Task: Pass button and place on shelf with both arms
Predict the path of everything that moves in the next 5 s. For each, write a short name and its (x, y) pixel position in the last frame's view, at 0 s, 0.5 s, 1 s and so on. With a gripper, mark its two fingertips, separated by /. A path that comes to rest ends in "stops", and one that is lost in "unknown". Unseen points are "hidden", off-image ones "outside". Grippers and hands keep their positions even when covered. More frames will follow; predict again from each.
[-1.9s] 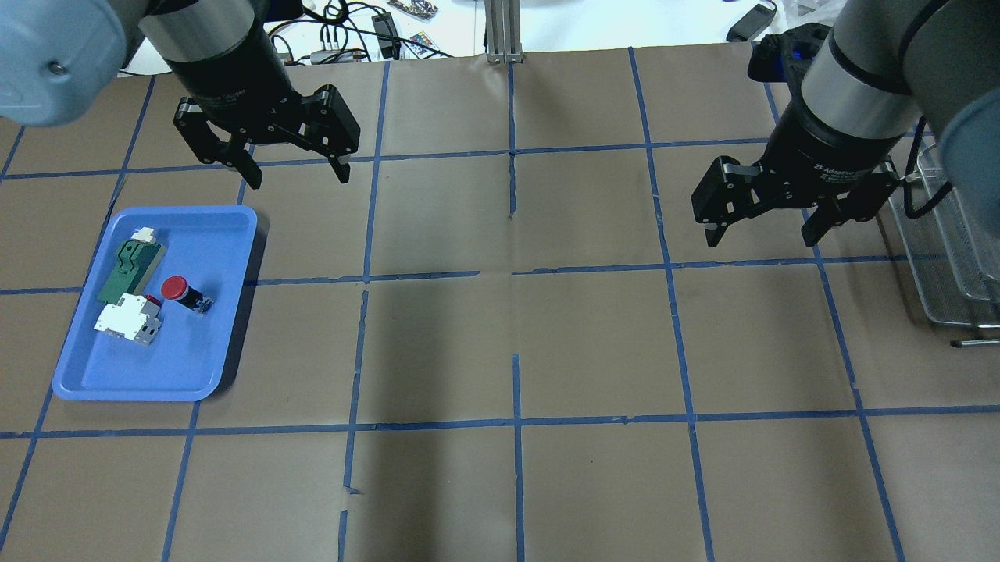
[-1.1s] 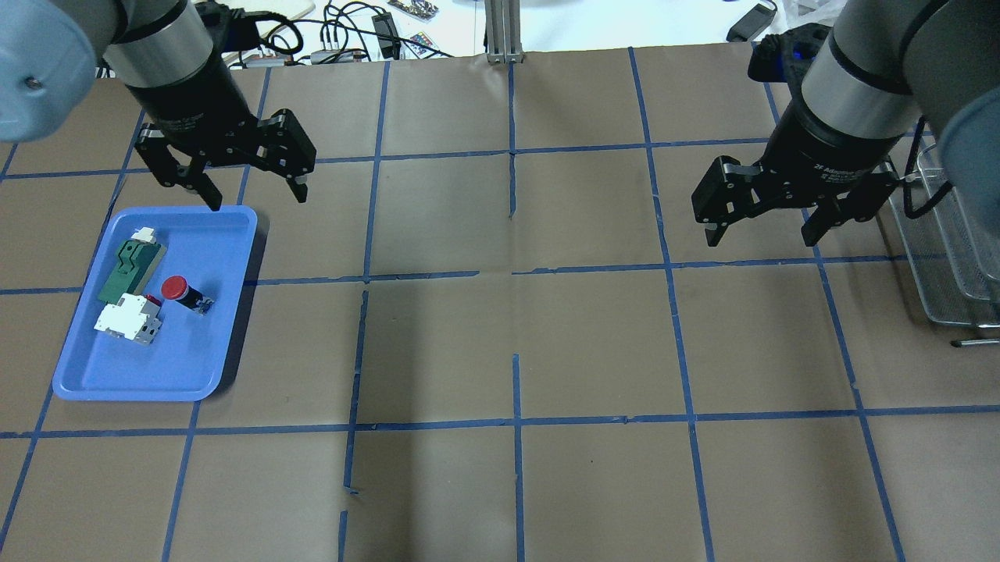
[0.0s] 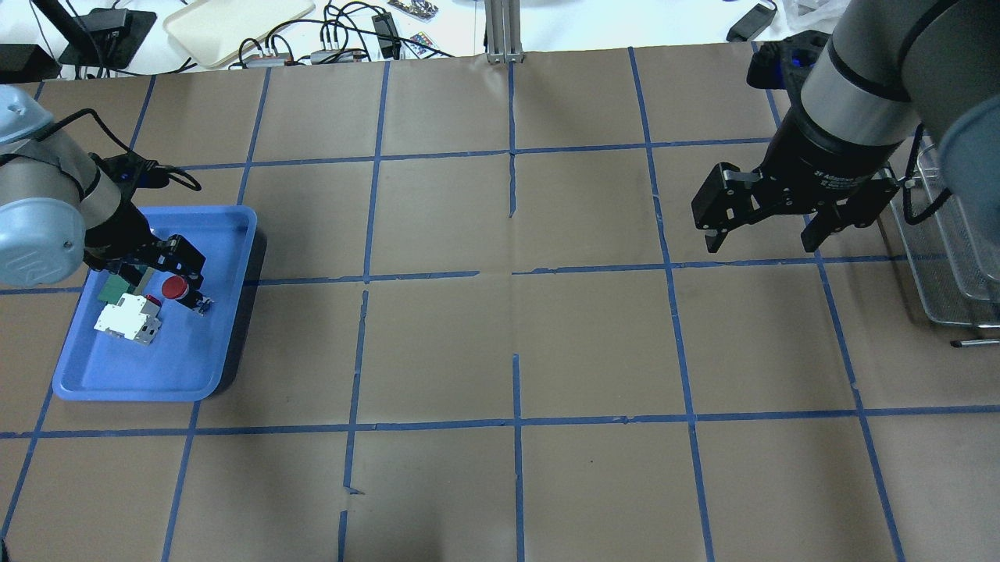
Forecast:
red push button: (186, 293) (186, 293) (186, 293) (196, 278) (209, 258) (339, 198) (509, 144) (563, 134) (608, 131) (628, 126) (637, 122)
robot's left gripper: (141, 279)/(198, 281) (144, 283)/(198, 286) (157, 287)/(199, 290) (165, 277)/(189, 279) (214, 241)/(235, 233) (367, 181)/(383, 157) (494, 156)/(506, 122) (540, 146)/(550, 110) (588, 147)/(599, 107) (606, 143)/(617, 102) (613, 140)/(624, 98)
robot's right gripper: (716, 244)/(806, 243) (716, 244)/(805, 240) (716, 244)/(805, 240) (721, 239)/(810, 237) (722, 238)/(810, 236) (760, 217)/(846, 227) (744, 165)/(812, 212) (696, 90)/(735, 168) (681, 71)/(700, 154) (675, 69)/(681, 147) (667, 81)/(672, 156)

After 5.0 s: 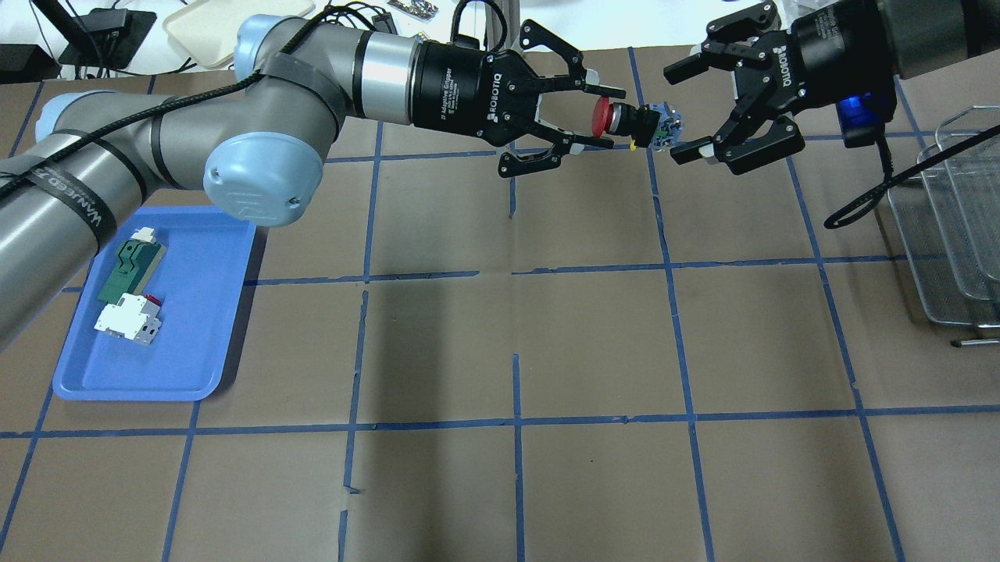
red push button: (637, 122) (637, 122) (637, 122) (637, 122) (637, 122) (637, 123) (632, 132) (632, 136) (667, 137) (763, 156) (839, 188)
robot's left gripper: (613, 140)/(624, 98) (614, 139)/(624, 98) (613, 140)/(623, 98) (612, 139)/(623, 98) (612, 139)/(623, 97) (612, 139)/(623, 97) (612, 141)/(623, 96) (592, 160)/(615, 66) (558, 146)/(591, 57) (463, 137)/(516, 72) (359, 128)/(427, 88)
robot's right gripper: (667, 81)/(672, 156) (666, 85)/(671, 162) (660, 103)/(666, 178) (656, 104)/(661, 179) (651, 100)/(655, 176) (643, 117)/(645, 167) (640, 124)/(642, 161) (641, 127)/(642, 155) (671, 120)/(673, 148) (782, 139)/(795, 167) (915, 177)/(946, 192)

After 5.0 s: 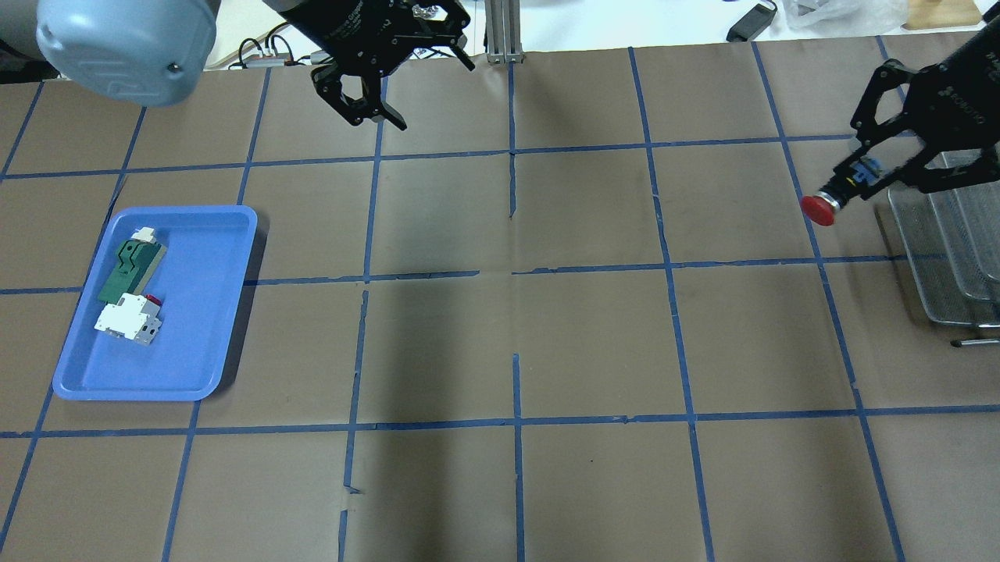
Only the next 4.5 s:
robot's left gripper: (358, 128)/(426, 89) (293, 147)/(369, 137) (237, 165)/(317, 158) (211, 179)/(294, 170) stops
robot's right gripper: (918, 177)/(948, 192) outside outside outside outside outside (952, 132)/outside (793, 184)/(882, 181) (725, 241)/(810, 243) (701, 247)/(786, 243)

